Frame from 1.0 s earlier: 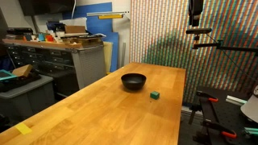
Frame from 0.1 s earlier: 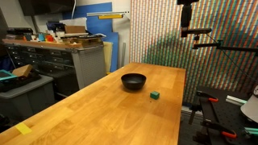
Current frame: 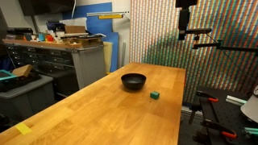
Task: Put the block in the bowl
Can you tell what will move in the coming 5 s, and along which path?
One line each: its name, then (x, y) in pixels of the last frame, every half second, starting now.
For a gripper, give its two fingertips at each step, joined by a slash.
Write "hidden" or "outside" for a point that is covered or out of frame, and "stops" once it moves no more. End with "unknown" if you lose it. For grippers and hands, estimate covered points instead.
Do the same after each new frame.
green block: (155, 95) (155, 95) (155, 95) (155, 95) (155, 95) (155, 95) (155, 95) (155, 92) (156, 82) (151, 71) (143, 66)
gripper: (183, 35)/(181, 40) (174, 54)/(168, 60) (166, 68)/(158, 73) (165, 78)/(157, 84) (162, 85)/(155, 92) (160, 90)/(153, 98) (158, 95)/(154, 100) (157, 93)/(154, 96) (159, 84)/(156, 87) (153, 71)/(150, 74) (143, 64)/(140, 67)

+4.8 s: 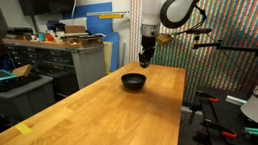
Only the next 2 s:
green block: (145, 64) (141, 68) (137, 72) (134, 76) (134, 81)
gripper: (147, 65)/(143, 68) (140, 66)/(137, 68) (138, 72)/(135, 74) (136, 76)/(133, 79) (137, 79)/(133, 82)

